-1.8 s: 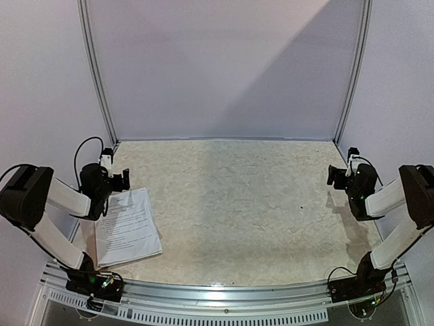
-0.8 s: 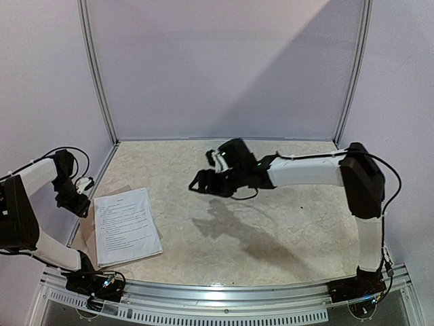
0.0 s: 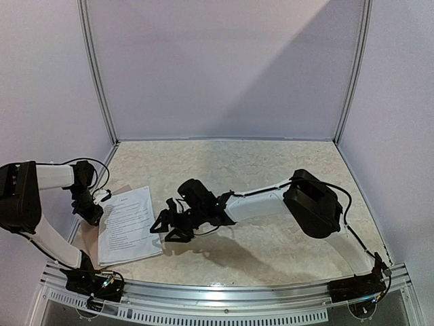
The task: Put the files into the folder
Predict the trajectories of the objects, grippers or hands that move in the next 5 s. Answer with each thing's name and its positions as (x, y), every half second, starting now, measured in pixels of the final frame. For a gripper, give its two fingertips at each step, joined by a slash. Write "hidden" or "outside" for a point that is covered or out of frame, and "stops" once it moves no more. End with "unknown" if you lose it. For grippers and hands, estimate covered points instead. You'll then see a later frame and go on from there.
pink folder: (117, 225) (117, 225) (117, 225) (117, 225) (117, 225) (117, 225) (117, 225) (118, 224) (150, 233) (176, 240) (179, 243)
stack of white papers: (128, 226) (128, 227) (129, 226) (141, 219) (212, 194) (273, 187) (279, 189) stops
printed title sheet: (128, 225) (129, 225) (131, 225) (144, 219) (216, 193) (276, 186) (281, 188) stops
robot's left gripper: (89, 218)/(97, 225) (91, 216)/(99, 223) (91, 217)/(99, 223) (87, 208)/(97, 215) (87, 208)/(98, 215) (82, 210)/(93, 218) (64, 211)/(75, 220) (64, 216)/(73, 226) (109, 194)/(114, 206) (136, 204)/(141, 215) (117, 234)/(118, 243)
robot's right gripper: (151, 233)/(166, 241) (144, 237)/(156, 247) (145, 241)/(147, 243) (162, 234)/(162, 235) (242, 206)/(242, 206) (302, 204)/(305, 205) (312, 180)/(330, 185) (302, 176)/(322, 180) (285, 187)/(305, 189) (233, 217)/(253, 218) (198, 241)/(215, 244)

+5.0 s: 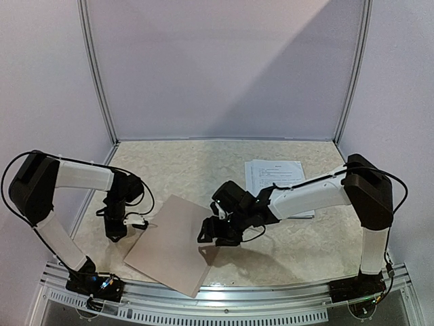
pink folder: (178, 242) (199, 246) (204, 247) (206, 247) (209, 242) (213, 232) (217, 224) (218, 221) (217, 221) (213, 218) (208, 212)
robot's left gripper: (115, 233)/(116, 242) (158, 237)/(159, 246) (165, 233)/(166, 246) (180, 255)/(163, 283) (192, 264)/(177, 285) (192, 250)/(185, 264) (193, 250)/(192, 251) (192, 242)/(192, 243) (191, 242)/(191, 243) (184, 242)/(181, 251) (157, 194)/(162, 227)
robot's right gripper: (198, 241)/(216, 245) (221, 220)/(239, 226) (242, 226)/(261, 230) (246, 246)/(264, 253) (245, 246)/(263, 252) (239, 242)/(258, 248) (240, 242)/(258, 248) (239, 240)/(256, 249) (235, 242)/(251, 252) (234, 238)/(234, 238) (223, 217)/(223, 217)

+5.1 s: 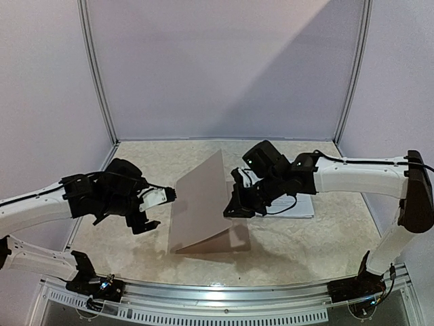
pink folder: (207, 211) (206, 214) (204, 217) (200, 218) (185, 215) (175, 215) (171, 218) (174, 223) stops
robot's left gripper: (152, 193)/(159, 223) (144, 192)/(157, 208) (157, 211)/(168, 220) (165, 214)/(173, 218) (157, 213)/(165, 213) (132, 202)/(144, 197) (100, 173)/(115, 171) (97, 161)/(113, 166) (148, 160)/(160, 173) (180, 174)/(191, 186) (180, 174)/(191, 187)
robot's right gripper: (225, 215)/(225, 215) (234, 212)/(237, 211) (211, 217)/(224, 215) (172, 191)/(189, 189) (130, 196)/(151, 189) (122, 210)/(142, 204) (130, 222)/(151, 219) (167, 200)/(193, 196) (291, 173)/(315, 173) (302, 184)/(317, 185) (303, 184)/(304, 184)

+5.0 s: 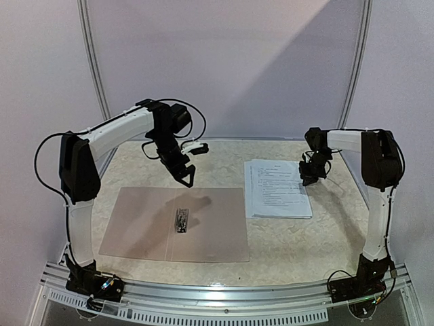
stack of white papers: (277, 189) (277, 189) (277, 194) (277, 198) (278, 198) (278, 198) stops
printed title sheet: (279, 188) (281, 186) (279, 199) (279, 204) (281, 203) (281, 203) (283, 202) (287, 200) (290, 199) (265, 177) (235, 152)
robot's left gripper: (180, 174)/(191, 187) (181, 174)/(192, 186) (216, 193)/(226, 208) (239, 207)/(249, 223) (239, 209)/(249, 225) (240, 209)/(250, 225) (240, 209)/(250, 225) (240, 209)/(249, 225) (242, 201)/(252, 219) (221, 147)/(231, 162) (168, 122)/(172, 139)
robot's right gripper: (304, 184)/(304, 184) (308, 177)/(308, 177) (310, 197)/(311, 197) (309, 215)/(309, 215) (307, 212)/(311, 216) (309, 201)/(314, 207) (313, 195)/(318, 206) (311, 193)/(312, 200) (317, 189)/(317, 189) (308, 140)/(308, 140) (239, 130)/(239, 130)

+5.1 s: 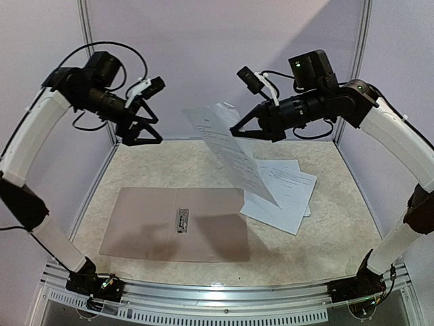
printed title sheet: (231, 148) (186, 152) (164, 167) (163, 160) (160, 156) (163, 149) (161, 147) (155, 156) (151, 158) (154, 164) (169, 181)
robot's left gripper: (158, 122)/(161, 141) (140, 140)/(139, 148) (133, 146)/(124, 162) (122, 141)/(114, 167) (128, 139)/(118, 171) (127, 140)/(118, 175) (125, 148)/(118, 162) (126, 157)/(126, 157) (123, 158)/(123, 158) (123, 157)/(125, 161) (95, 181)/(112, 191)
robot's right gripper: (232, 133)/(232, 133) (213, 124)/(213, 124) (196, 127)/(196, 127) (196, 125)/(196, 125) (194, 119)/(194, 119) (195, 116)/(195, 116) (192, 113)/(192, 113) (177, 124)/(180, 118) (170, 161)/(173, 157) (169, 151)/(169, 151) (176, 169)/(176, 169)

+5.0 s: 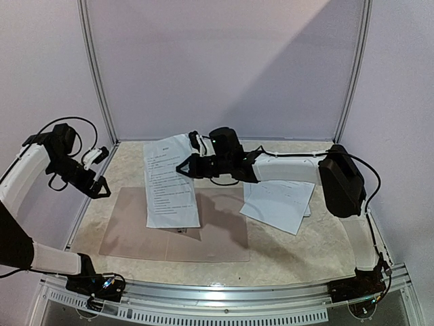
printed title sheet: (170, 182) (174, 194) (168, 198) (170, 198) (180, 201) (176, 206) (165, 207) (147, 210) (140, 217) (131, 214) (127, 212)
robot's left gripper: (93, 184)/(110, 194) (85, 228)/(98, 242) (85, 234)/(95, 246) (89, 235)/(98, 245) (93, 231)/(101, 241) (93, 231)/(101, 241) (93, 231)/(102, 241) (95, 232)/(103, 242) (97, 233)/(105, 242) (91, 210)/(102, 218) (89, 207)/(101, 213)
robot's right gripper: (176, 170)/(177, 170) (178, 181)/(178, 181) (174, 185)/(174, 185) (178, 187)/(178, 187) (188, 187)/(188, 187) (182, 193)/(183, 193) (173, 195)/(173, 195) (155, 196)/(156, 196) (152, 208)/(152, 208) (139, 205)/(139, 205) (129, 201)/(129, 201)

